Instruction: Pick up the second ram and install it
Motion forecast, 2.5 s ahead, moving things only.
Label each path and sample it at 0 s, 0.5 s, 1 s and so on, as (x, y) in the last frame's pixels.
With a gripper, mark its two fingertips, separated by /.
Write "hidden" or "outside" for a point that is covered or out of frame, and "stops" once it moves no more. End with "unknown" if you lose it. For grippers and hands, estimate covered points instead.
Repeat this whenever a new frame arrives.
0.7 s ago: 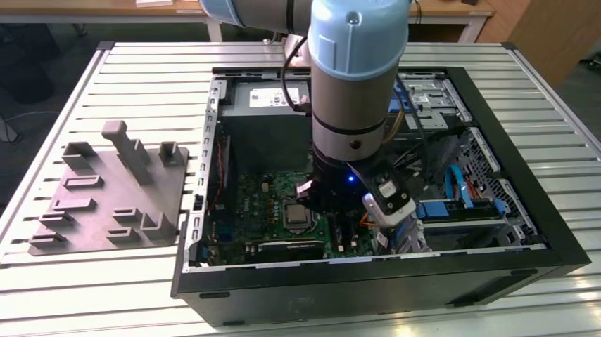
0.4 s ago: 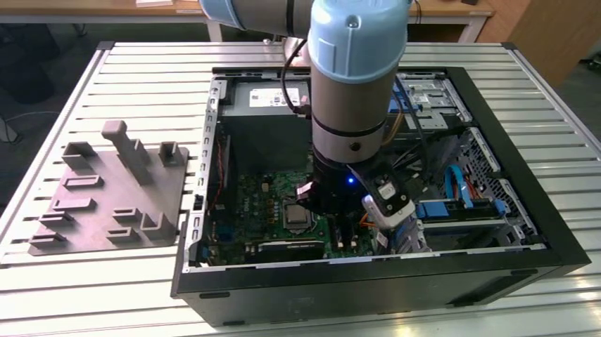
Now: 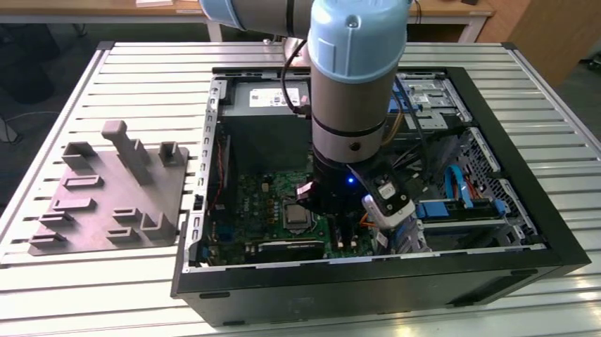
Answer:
gripper: (340, 226)/(339, 226) (340, 223)/(340, 223) (339, 216)/(339, 216) (337, 205)/(337, 205) (338, 199)/(337, 200) (339, 192)/(339, 192)

